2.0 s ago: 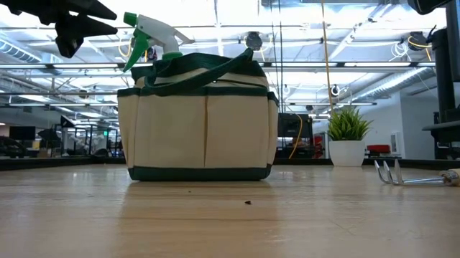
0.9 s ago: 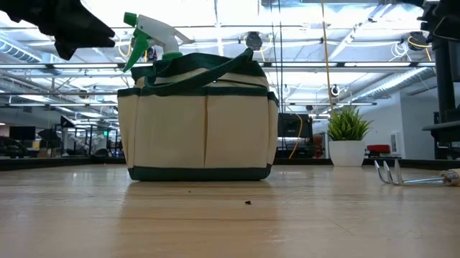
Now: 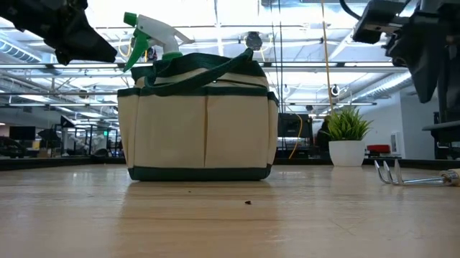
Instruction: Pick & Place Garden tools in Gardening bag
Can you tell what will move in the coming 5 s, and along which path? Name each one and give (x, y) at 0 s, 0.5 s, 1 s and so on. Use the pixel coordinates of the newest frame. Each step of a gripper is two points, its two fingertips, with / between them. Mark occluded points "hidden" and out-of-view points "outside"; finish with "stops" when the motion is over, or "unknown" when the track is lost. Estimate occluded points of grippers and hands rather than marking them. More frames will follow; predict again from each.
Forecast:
robot's left gripper: (117, 59)/(118, 54) (117, 60)/(119, 54) (117, 60)/(118, 55) (117, 60)/(118, 55) (115, 64)/(116, 60) (115, 65)/(116, 60) (114, 65)/(116, 60) (115, 65)/(116, 60) (115, 66)/(117, 61) (116, 68)/(118, 64) (116, 69)/(119, 66)
robot's right gripper: (423, 102)/(446, 107) (383, 65)/(401, 76) (335, 68)/(350, 77) (360, 63)/(379, 69) (394, 70)/(417, 72) (371, 91)/(391, 96) (383, 107)/(405, 111) outside outside outside outside

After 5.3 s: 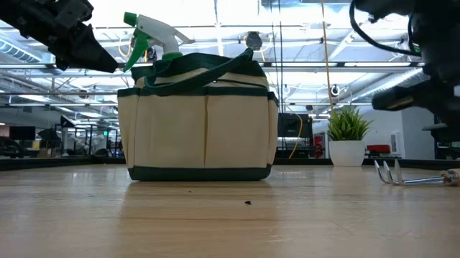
metal hand rake with wooden handle: (433, 177) (433, 177) (440, 179) (450, 183) stops

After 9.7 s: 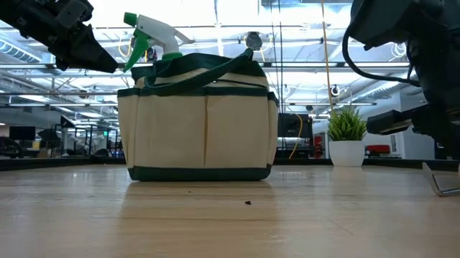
metal hand rake with wooden handle: (454, 186) (450, 183) (410, 160) (369, 138) (345, 125) hidden hidden hidden hidden hidden (220, 48)
robot's left gripper: (117, 70)/(119, 66) (117, 70)/(119, 66) (117, 70)/(119, 66) (117, 70)/(119, 66) (117, 70)/(119, 66) (119, 67)/(121, 62) (117, 68)/(119, 61) (118, 67)/(120, 59) (121, 61)/(123, 52) stops
robot's right gripper: outside outside (457, 187)/outside (377, 160)/(386, 165) (324, 99)/(327, 105) outside/(321, 0) outside outside outside outside (215, 28)/(217, 35)

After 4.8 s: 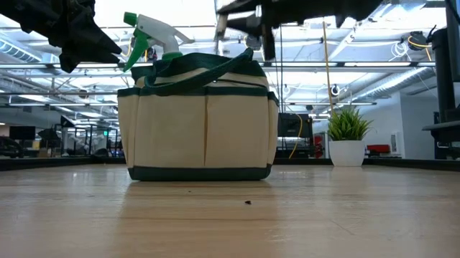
metal hand rake with wooden handle: (218, 42) (221, 58) (223, 74) (215, 80) (214, 77) (214, 76) hidden hidden hidden hidden hidden
robot's right gripper: (219, 13)/(220, 20) (217, 41)/(219, 48) (221, 53)/(223, 59) (205, 58)/(207, 65) (206, 63)/(208, 71) (216, 69)/(219, 77) (217, 69)/(221, 80) (225, 23)/(227, 39) outside outside outside

